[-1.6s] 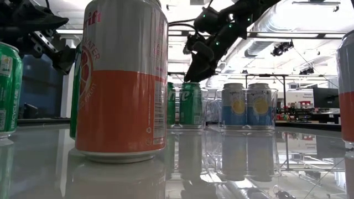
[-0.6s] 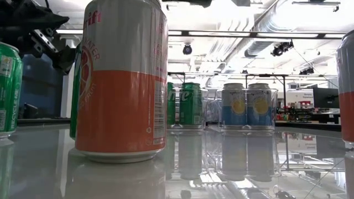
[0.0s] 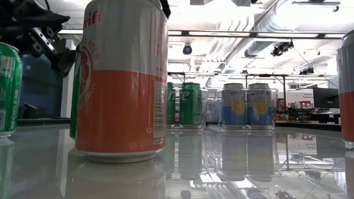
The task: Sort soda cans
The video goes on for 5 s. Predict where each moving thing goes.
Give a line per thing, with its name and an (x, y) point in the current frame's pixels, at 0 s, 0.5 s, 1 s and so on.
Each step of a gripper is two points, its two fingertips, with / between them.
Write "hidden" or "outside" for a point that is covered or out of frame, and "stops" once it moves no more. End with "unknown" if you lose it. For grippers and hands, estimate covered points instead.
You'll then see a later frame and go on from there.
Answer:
robot's right gripper: outside outside/(111, 19) (93, 26)/(118, 50) (94, 40)/(116, 62) (81, 9)/(108, 41) (78, 25)/(108, 57) (84, 43)/(111, 66) (83, 43)/(106, 65) (84, 55)/(105, 72) (82, 46)/(99, 62) (102, 51)/(115, 61)

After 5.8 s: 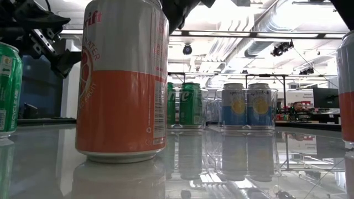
green Sprite can: hidden hidden (168, 54) (182, 84) (187, 105) (190, 107) hidden hidden hidden hidden hidden
robot's left gripper: (88, 54)/(70, 25) (88, 55)/(70, 25) (89, 54)/(70, 26) (89, 56)/(70, 28) (89, 56)/(70, 28) (89, 56)/(70, 28) (86, 51)/(62, 22) (83, 37)/(52, 4) (85, 37)/(57, 5) (93, 39)/(79, 9) (94, 30)/(85, 1)
robot's right gripper: (105, 71)/(119, 86) (126, 71)/(134, 74) (157, 36)/(162, 37) (175, 81)/(181, 82) (180, 94)/(186, 96) (181, 91)/(189, 94) (167, 44)/(174, 51) (136, 4)/(141, 25) outside/(142, 2) outside/(142, 3) (137, 1)/(148, 24)

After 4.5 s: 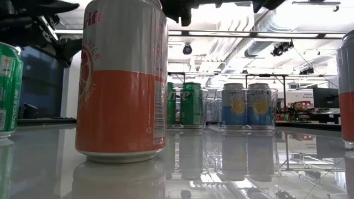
green Sprite can: (6, 90) (6, 90) (6, 90) (6, 90) (6, 90) (7, 90) (6, 90) (18, 91) (81, 95) (145, 98) (169, 101)
robot's left gripper: (93, 39)/(79, 9) (94, 30)/(85, 1) (67, 46)/(56, 29) (2, 36)/outside outside outside outside (30, 68)/(29, 62) (130, 65)/(134, 57) (165, 82)/(167, 80) (167, 83)/(170, 79)
robot's right gripper: outside/(142, 3) (137, 1)/(148, 24) (142, 16)/(152, 37) (144, 16)/(152, 36) (145, 15)/(152, 35) (145, 17)/(152, 36) (145, 17)/(153, 36) (175, 14)/(185, 27) (216, 22)/(230, 29) (218, 24)/(232, 33) (218, 24)/(232, 33)

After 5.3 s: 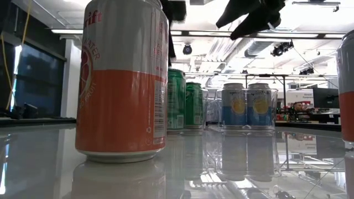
green Sprite can: (169, 101) (168, 102) (168, 102) (168, 102) (167, 97) (164, 75) (160, 61) (161, 74) (163, 93) (164, 102) (165, 105)
robot's left gripper: (167, 65)/(170, 58) (126, 26)/(128, 15) (101, 51)/(105, 37) (99, 59)/(103, 46) (99, 59)/(103, 46) (98, 59)/(103, 45) (97, 56)/(101, 41) stops
robot's right gripper: (217, 28)/(230, 38) (174, 51)/(182, 58) (161, 47)/(172, 57) (154, 77)/(168, 82) (155, 82)/(166, 86) (154, 39)/(164, 46) (152, 34)/(162, 42) (162, 39)/(171, 44) (157, 71)/(165, 75) (157, 88)/(166, 90) (157, 89)/(166, 93)

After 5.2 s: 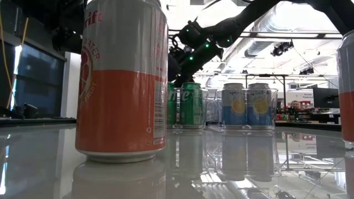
green Sprite can: hidden hidden hidden hidden hidden hidden hidden (179, 19) (168, 67) (166, 95) hidden
robot's left gripper: (98, 55)/(102, 42) (96, 57)/(101, 44) (52, 15)/outside outside outside outside (88, 6)/outside (169, 7)/(174, 2) (167, 62)/(171, 61) (166, 87)/(170, 85) (163, 96)/(168, 95)
robot's right gripper: (156, 87)/(165, 93) (159, 54)/(169, 60) (154, 23)/(164, 32) (166, 34)/(180, 43) (165, 33)/(179, 43) (167, 26)/(180, 37) outside outside outside/(247, 4) stops

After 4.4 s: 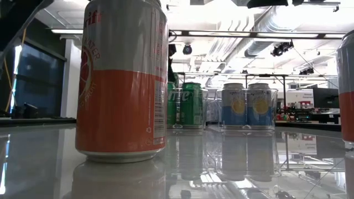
orange and white Spindrift can: (122, 80) (122, 80) (122, 80) (122, 80) (122, 80) (122, 80) (122, 80) (122, 80) (122, 80) (119, 79) (115, 78)
robot's left gripper: (167, 82)/(171, 81) (164, 95)/(169, 93) (163, 97)/(169, 95) (161, 98)/(167, 95) (161, 92)/(168, 89) (158, 57)/(162, 49) (141, 31)/(134, 11) (115, 38)/(96, 7) (110, 53)/(82, 20) (112, 57)/(84, 25) (112, 58)/(85, 25)
robot's right gripper: outside/(247, 4) outside/(247, 4) outside/(247, 4) outside/(247, 4) outside/(247, 5) outside/(249, 8) (204, 5)/(209, 29) outside outside/(121, 20) outside/(117, 34) (115, 7)/(115, 42)

